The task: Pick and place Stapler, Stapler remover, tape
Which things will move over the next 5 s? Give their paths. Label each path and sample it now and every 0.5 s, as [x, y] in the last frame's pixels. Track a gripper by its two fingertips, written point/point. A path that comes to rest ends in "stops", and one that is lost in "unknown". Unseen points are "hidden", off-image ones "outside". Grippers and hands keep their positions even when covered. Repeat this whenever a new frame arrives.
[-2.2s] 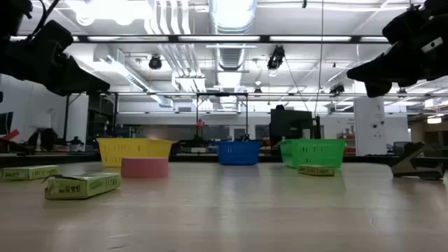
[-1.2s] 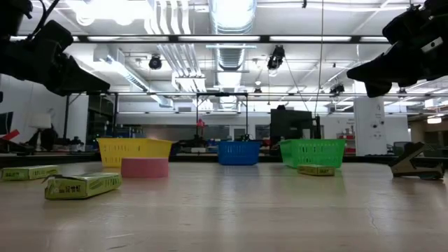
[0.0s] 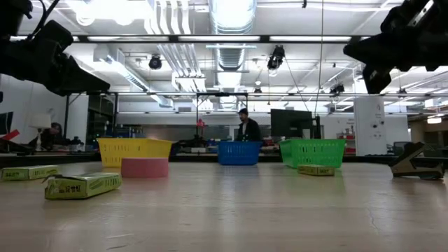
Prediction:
red tape roll: hidden hidden hidden hidden hidden hidden hidden hidden hidden [395, 95] [329, 95]
robot's right gripper: [343, 52]/[343, 52] [354, 1]/[352, 7] [442, 17]/[430, 53] outside outside outside outside outside outside [397, 94]/[395, 95] [320, 99]/[320, 99]

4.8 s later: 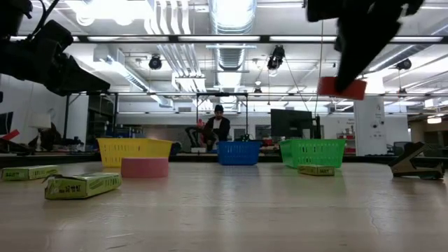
red tape roll: [342, 88] [311, 105] [303, 123] [302, 143] [303, 151] [304, 156] hidden hidden hidden hidden hidden
robot's right gripper: [339, 90]/[338, 91] [307, 109]/[307, 109] [295, 125]/[296, 125] [297, 143]/[298, 144] [298, 156]/[300, 157] [297, 156]/[301, 156] [297, 156]/[304, 157] [297, 139]/[304, 141] [302, 120]/[308, 125] [307, 92]/[311, 102] [342, 74]/[340, 89]

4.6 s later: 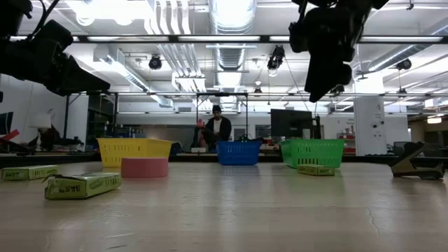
blue tape roll: hidden hidden hidden hidden hidden hidden hidden hidden hidden [333, 78] [324, 99]
robot's right gripper: [309, 91]/[313, 100] [357, 69]/[353, 86] outside outside outside outside outside outside outside [345, 88]/[345, 90] [316, 108]/[318, 108]

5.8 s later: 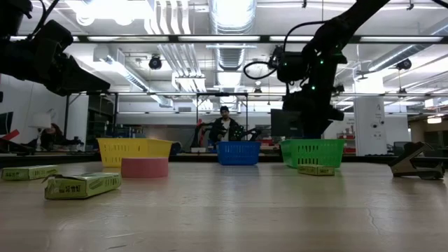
robot's left gripper: [106, 93]/[106, 93] [106, 93]/[106, 93] [106, 93]/[106, 93] [106, 93]/[106, 93] [106, 93]/[106, 93] [106, 93]/[106, 93] [106, 93]/[106, 93] [106, 93]/[106, 93] [106, 93]/[106, 93] [107, 91]/[107, 91] [116, 53]/[116, 52]
robot's right gripper: [307, 146]/[309, 146] [301, 140]/[307, 140] [299, 113]/[306, 116] [307, 80]/[308, 82] [344, 75]/[344, 75] [357, 69]/[357, 70] [379, 64]/[378, 64] [379, 54]/[379, 54] [380, 62]/[380, 63] stops

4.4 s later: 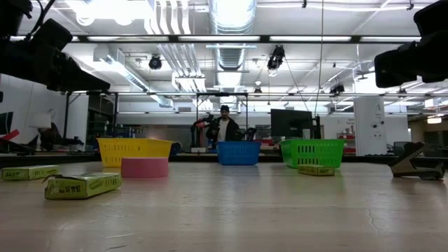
pink tape roll: [145, 167] [145, 167] [145, 167] [145, 167] [145, 167] [144, 167] [144, 161] [145, 132] [145, 113] [142, 136] [142, 155]
robot's left gripper: [106, 93]/[106, 93] [115, 61]/[115, 59] [128, 69]/[126, 57] [144, 90]/[137, 76] [157, 140]/[152, 144] [147, 161]/[142, 169] [146, 165]/[145, 168] [153, 117]/[153, 119] [150, 111]/[153, 112] [148, 131]/[152, 131] [149, 147]/[153, 148]

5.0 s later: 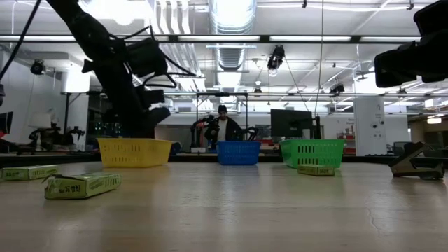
pink tape roll: [142, 155] [142, 158] [142, 158] [142, 158] [142, 158] [143, 158] [144, 158] [145, 157] [152, 145] [172, 121] [198, 92]
robot's left gripper: [149, 147]/[153, 148] [148, 145]/[155, 146] [157, 113]/[165, 110] [154, 104]/[160, 100] [138, 132]/[142, 133] [142, 152]/[144, 157] [146, 145]/[145, 147] [151, 155]/[149, 161] [153, 150]/[153, 151] [173, 119]/[174, 120] [209, 85]/[210, 84]

